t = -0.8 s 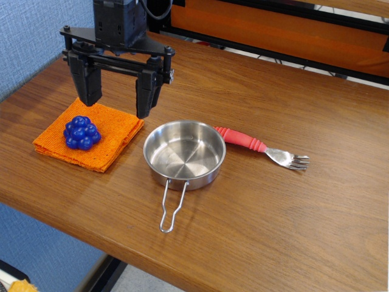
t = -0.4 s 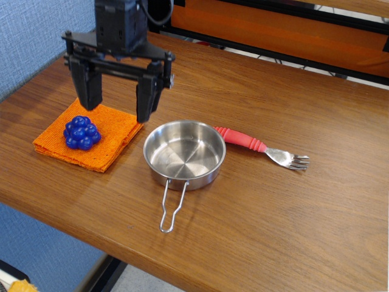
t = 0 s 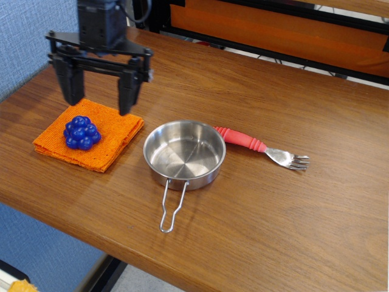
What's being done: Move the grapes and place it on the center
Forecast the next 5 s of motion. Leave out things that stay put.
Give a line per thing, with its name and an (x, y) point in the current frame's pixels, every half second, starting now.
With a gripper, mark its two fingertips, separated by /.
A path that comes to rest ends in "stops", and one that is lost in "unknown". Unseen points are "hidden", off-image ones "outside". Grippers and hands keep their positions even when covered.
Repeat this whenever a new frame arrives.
blue toy grapes: (82, 133) (82, 133) (82, 133) (81, 134) (80, 135) (78, 122) (76, 99) (108, 89) (181, 87) (246, 99) (260, 107)
black robot gripper: (75, 103)/(124, 114) (53, 100)/(98, 108) (49, 115)/(93, 122) (53, 125)/(95, 130) (57, 134)/(97, 138) (57, 124)/(96, 128) (55, 101)/(93, 105) (87, 90)/(124, 95) (161, 88)/(196, 93) (227, 99)/(260, 106) (242, 103)/(277, 112)

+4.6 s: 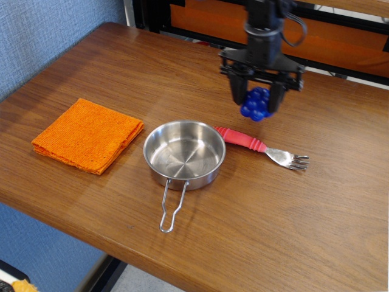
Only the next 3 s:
blue toy grapes: (257, 104) (261, 108) (265, 113) stops
black robot gripper: (239, 103)/(272, 111) (242, 102)/(278, 112) (246, 101)/(284, 112) (228, 84)/(268, 95) (177, 58)/(216, 69) (129, 57)/(168, 67) (112, 56)/(151, 61)

